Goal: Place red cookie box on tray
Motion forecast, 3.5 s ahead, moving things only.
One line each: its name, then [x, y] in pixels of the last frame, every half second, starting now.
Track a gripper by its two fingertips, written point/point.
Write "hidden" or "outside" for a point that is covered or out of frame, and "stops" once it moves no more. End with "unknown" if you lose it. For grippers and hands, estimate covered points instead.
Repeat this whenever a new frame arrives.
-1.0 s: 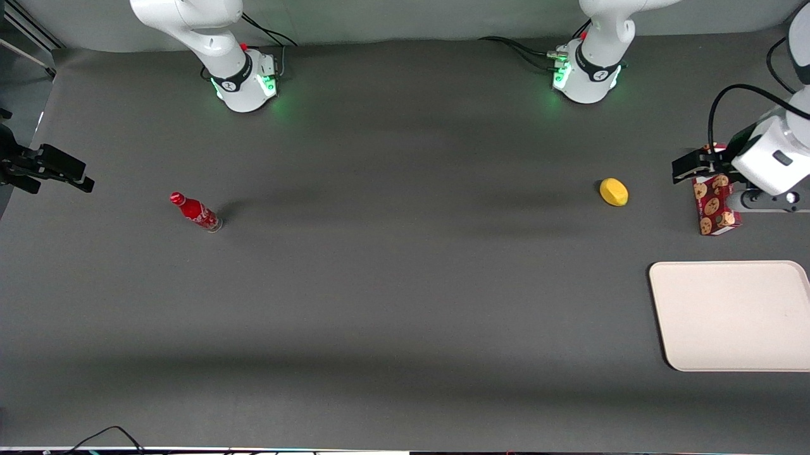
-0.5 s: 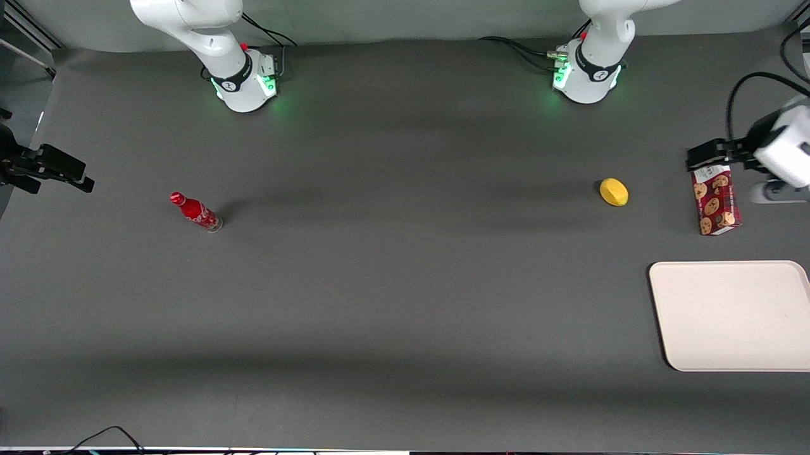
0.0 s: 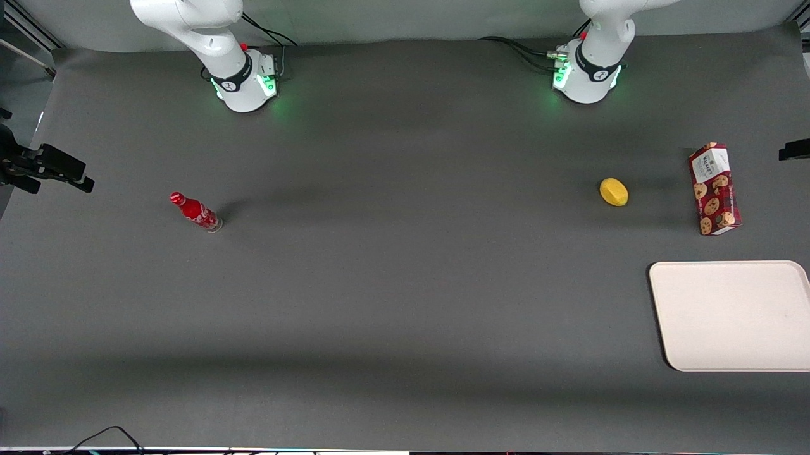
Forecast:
red cookie box: [714, 190] [715, 190] [739, 195] [763, 200] [784, 211] [791, 246] [799, 282] [804, 303]
right gripper: [780, 157]/[786, 145] [742, 171]/[747, 164] [755, 181]/[759, 172] [767, 192]/[772, 181] [778, 207]/[782, 196] [783, 240]/[785, 230] [787, 273]/[788, 263] [790, 293]/[790, 284]

